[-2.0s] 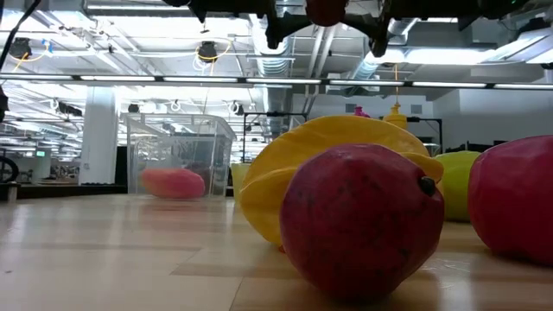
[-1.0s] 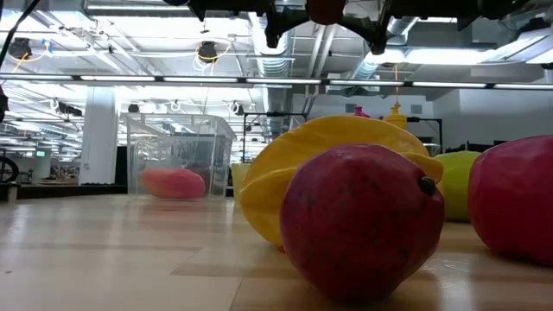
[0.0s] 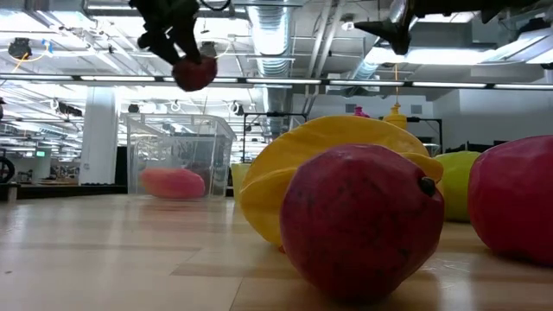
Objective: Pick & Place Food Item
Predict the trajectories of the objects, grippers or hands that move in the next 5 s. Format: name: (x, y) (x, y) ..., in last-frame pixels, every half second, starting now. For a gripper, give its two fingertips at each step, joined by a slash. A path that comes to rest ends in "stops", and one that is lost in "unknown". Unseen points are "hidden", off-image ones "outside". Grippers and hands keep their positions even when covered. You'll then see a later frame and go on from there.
dark red round fruit: (194, 72) (188, 91) (182, 111) (177, 127) (175, 134) (172, 149) (168, 164) stops
green pear: (461, 187) (461, 187) (461, 187) (461, 187) (461, 187) (461, 187) (461, 187) (458, 187) (446, 185) (426, 182) (430, 188)
robot's left gripper: (186, 72)/(199, 64) (177, 95)/(191, 91) (165, 121)/(179, 117) (168, 125)/(180, 122) (169, 125)/(178, 123) (163, 126)/(175, 124) (204, 79)/(217, 67) (214, 71)/(228, 58) stops
robot's right gripper: outside/(353, 25) outside/(351, 29) outside/(351, 28) outside/(351, 28) outside/(351, 28) outside/(351, 28) (390, 52)/(398, 98) (456, 109)/(429, 138) (485, 195)/(455, 212) (465, 185)/(450, 197) (443, 114)/(428, 150)

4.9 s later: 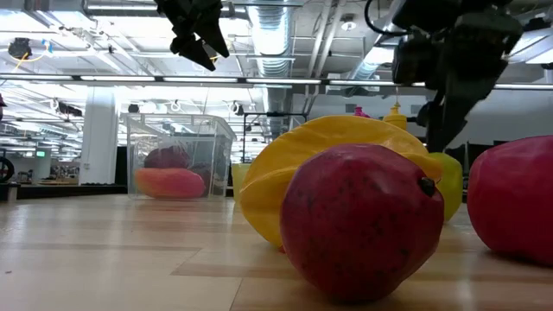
green pear: (430, 188) (430, 188) (430, 188) (423, 188) (395, 133) (351, 40) (331, 4) (328, 4) (325, 7) (323, 5) (321, 2)
robot's left gripper: (214, 71)/(227, 58) (213, 72)/(225, 60) (211, 74)/(222, 62) (210, 74)/(221, 62) (211, 74)/(220, 63) (232, 46)/(237, 20) outside (307, 13)/outside (315, 20)/outside (316, 16)/outside (315, 9)/outside
robot's right gripper: (446, 130)/(432, 157) (447, 116)/(416, 155) (427, 139)/(390, 162) (441, 208)/(412, 214) (405, 191)/(396, 197) (320, 38)/(329, 64) outside/(319, 18) (310, 9)/(318, 22) (307, 16)/(315, 28) (303, 11)/(312, 25) (303, 6)/(313, 23)

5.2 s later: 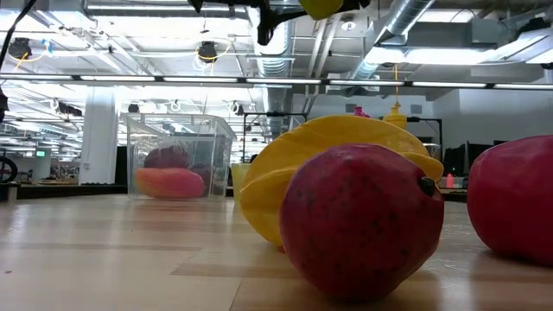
green pear: (321, 0) (254, 38) (228, 86) (201, 134) (190, 158) stops
red-orange mango: hidden hidden hidden hidden hidden hidden hidden (537, 158) (443, 66) (360, 7) (324, 1)
robot's left gripper: (311, 9)/outside (253, 42)/(261, 21) (183, 105)/(198, 102) (180, 138)/(195, 137) (187, 122)/(207, 117) (187, 42)/(203, 28) (185, 40)/(202, 25) (189, 46)/(206, 31) (201, 39)/(213, 14) (259, 14)/outside (309, 21)/outside
robot's right gripper: outside/(318, 17) (332, 9)/(342, 21) (333, 13)/(344, 26) (333, 14)/(344, 27) (335, 12)/(345, 28) (467, 45)/(467, 83) outside outside (428, 75)/(431, 93) outside outside/(311, 3)

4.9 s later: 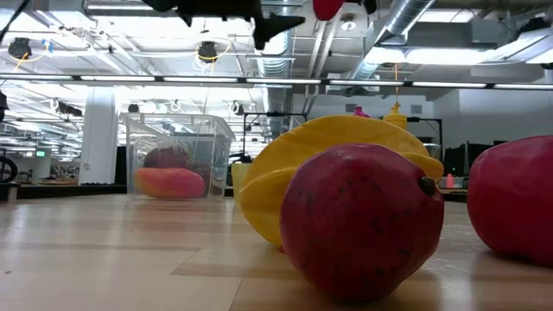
red-orange mango: (328, 1) (308, 0) (305, 0) (289, 4) (208, 71) (212, 122) (210, 137) (209, 152) stops
robot's left gripper: (304, 18)/outside (313, 20)/outside (313, 9)/outside (297, 19)/outside (200, 87)/(215, 82) (198, 135)/(218, 132) (196, 137)/(219, 134) (198, 110)/(226, 99) (186, 48)/(207, 28) stops
robot's right gripper: outside outside outside outside outside outside outside outside/(404, 19) outside/(538, 41) outside outside

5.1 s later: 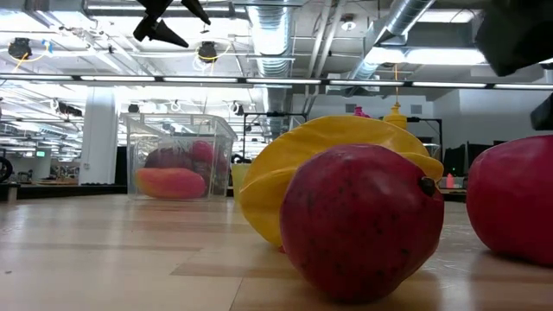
bright red round fruit: hidden hidden hidden hidden (272, 16) (220, 62) (205, 103) (200, 155) stops
robot's left gripper: (190, 47)/(210, 27) (201, 42)/(218, 16) (205, 39)/(220, 11) (205, 38)/(221, 10) (207, 32)/(221, 2) (194, 11)/outside (190, 6)/outside (191, 6)/outside (187, 1)/outside (189, 5)/outside (188, 6)/outside
robot's right gripper: outside outside outside outside outside/(294, 8) (208, 48)/(218, 62) (195, 106)/(208, 113) (203, 98)/(220, 108) outside/(337, 18) outside/(430, 25) (551, 69)/(470, 142)

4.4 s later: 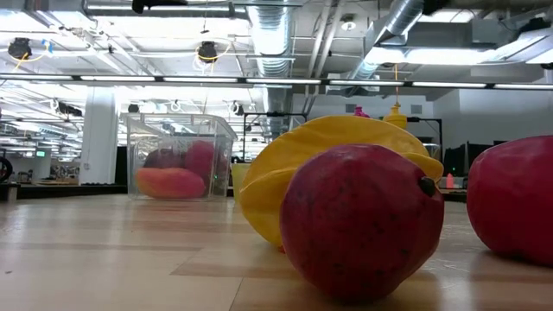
red apple: (534, 200) (531, 200) (529, 200) (526, 200) (550, 184) hidden hidden hidden (221, 44) (213, 59) (200, 83)
robot's right gripper: outside/(423, 15) (525, 78)/(465, 133) (538, 122)/(476, 171) outside/(505, 249) outside/(551, 194) outside outside outside (246, 17)/(254, 44) (187, 72)/(202, 88) (163, 94)/(179, 107)

